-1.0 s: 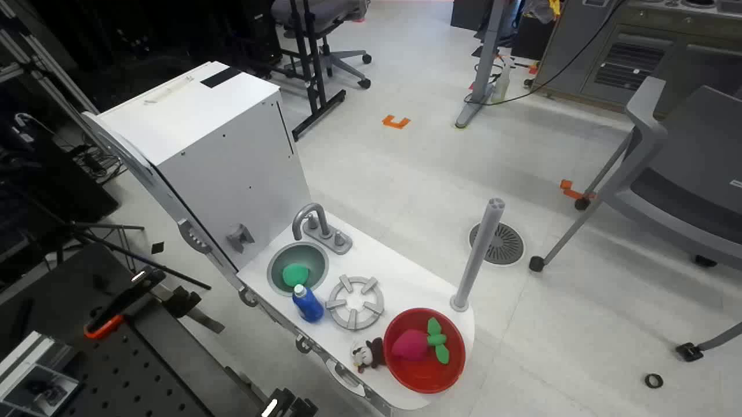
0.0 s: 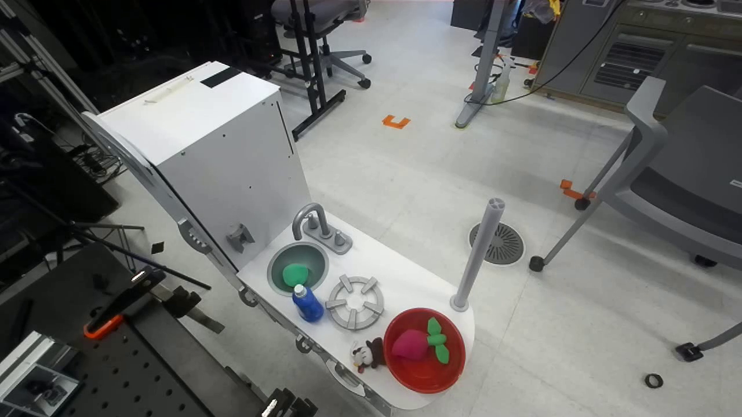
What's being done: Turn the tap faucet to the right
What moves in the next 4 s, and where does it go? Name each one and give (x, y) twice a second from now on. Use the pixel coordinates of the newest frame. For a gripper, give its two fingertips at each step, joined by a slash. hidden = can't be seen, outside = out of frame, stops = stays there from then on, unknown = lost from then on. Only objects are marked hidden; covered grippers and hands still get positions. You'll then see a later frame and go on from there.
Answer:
gray curved tap faucet: (311, 219) (311, 219) (311, 219) (311, 219) (311, 219) (311, 219) (311, 219) (313, 221) (324, 226)
gripper: outside (157, 198)/(98, 169) (270, 222)/(229, 201) (295, 266)/(262, 247) (307, 265)/(278, 249) (304, 244)/(277, 228) (310, 237)/(283, 222) (315, 246)/(289, 230) (333, 255)/(307, 239)

